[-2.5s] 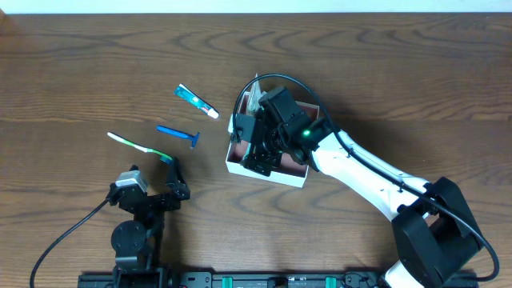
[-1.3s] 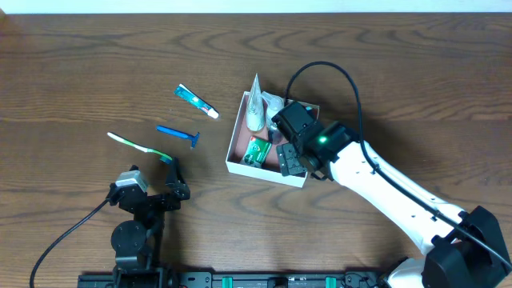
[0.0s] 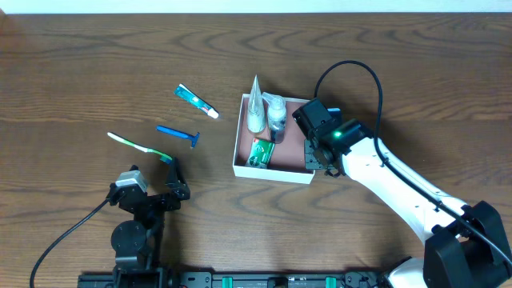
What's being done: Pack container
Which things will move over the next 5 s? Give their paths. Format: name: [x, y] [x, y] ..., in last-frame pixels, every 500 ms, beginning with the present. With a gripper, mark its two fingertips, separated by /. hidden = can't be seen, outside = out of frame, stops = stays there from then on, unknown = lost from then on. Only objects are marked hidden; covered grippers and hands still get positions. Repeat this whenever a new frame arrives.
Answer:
left gripper: [134, 166]/[174, 158] [134, 166]/[174, 158] [134, 166]/[174, 158] [134, 166]/[174, 158] [134, 166]/[174, 158] [134, 166]/[174, 158] [134, 166]/[174, 158] [134, 166]/[174, 158] [138, 154]/[178, 153] [142, 139]/[182, 146] [146, 124]/[186, 139]
right gripper: [310, 154]/[319, 154] [315, 150]/[323, 150] [308, 144]/[326, 143] [335, 128]/[350, 120] [391, 118]/[402, 99] [426, 122]/[442, 102] stops

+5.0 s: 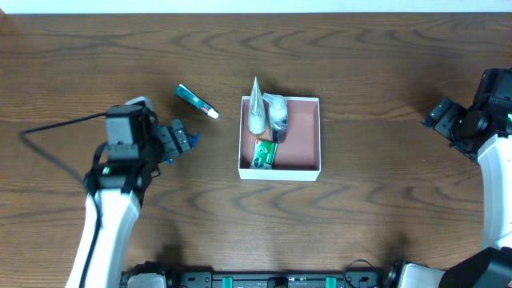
left gripper: [146, 124]/[186, 139] [143, 140]/[179, 134] [136, 155]/[169, 130] [117, 163]/[142, 131] [113, 165]/[140, 126] [116, 168]/[142, 129] [119, 167]/[146, 128] [124, 165]/[152, 128] [126, 168]/[153, 130] [131, 168]/[153, 137] [140, 155]/[144, 151]

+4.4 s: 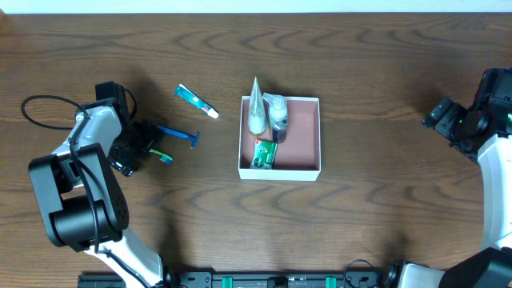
green and white toothbrush: [141, 148] [138, 150] [138, 148] [139, 145] [187, 99] [266, 107] [291, 118] [301, 127] [301, 136] [302, 142] [302, 142]
left gripper: [130, 170]/[155, 134] [138, 158]/[146, 148] [139, 153]/[144, 149] [138, 150]/[144, 147] [185, 122]/[192, 121] [258, 126]/[265, 128] [284, 134]/[290, 135] [294, 138]/[302, 140] [294, 140]/[305, 142] [283, 140]/[297, 143] [224, 134]/[245, 140]

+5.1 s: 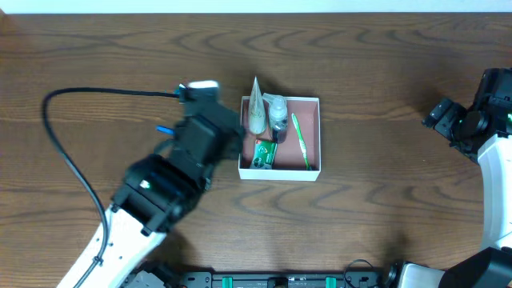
blue razor: [179, 134] [179, 134] [179, 134] [179, 134] [179, 135] [179, 137] [177, 122] [224, 107] hidden hidden hidden
left gripper: [213, 133]/[235, 139] [150, 122]/[171, 117] [164, 130]/[185, 114] [168, 144]/[192, 125] [172, 145]/[191, 131] [178, 140]/[183, 137] [176, 126]/[181, 123] [220, 113]/[226, 113] [262, 119]/[270, 121] [281, 131]/[292, 135] [275, 137]/[288, 143]

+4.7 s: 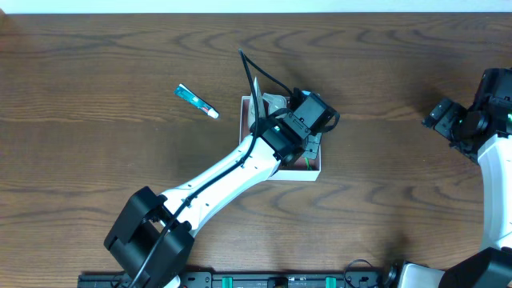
teal toothpaste tube: [196, 101] [196, 101] [196, 101] [196, 101] [196, 101] [196, 101] [196, 101] [197, 102] [209, 95] [227, 83] [247, 80]
left gripper: [289, 136]/[300, 141] [266, 138]/[281, 145] [242, 141]/[262, 149] [178, 111]/[199, 113] [182, 99]/[206, 86] [190, 107]/[212, 91] [194, 115]/[215, 98] [197, 112]/[209, 103] [208, 108]/[217, 104] [225, 103]/[234, 102] [243, 103]/[252, 104]

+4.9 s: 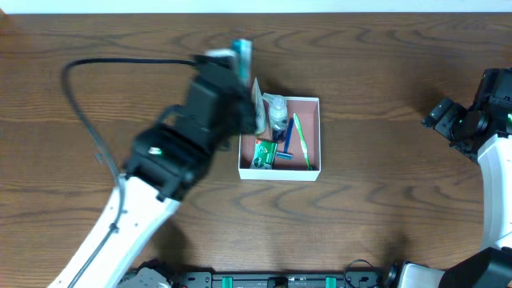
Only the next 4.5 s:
teal toothpaste tube: [242, 74] [267, 107] [293, 140] [298, 146] stops
left gripper: [238, 99]/[247, 100] [263, 118]/[273, 120] [289, 138]/[298, 140] [292, 140]/[308, 145] [271, 148]/[291, 157] [249, 161]/[271, 172] [234, 172]/[257, 185] [178, 149]/[218, 151] [147, 145]/[194, 142] [140, 158]/[184, 155]

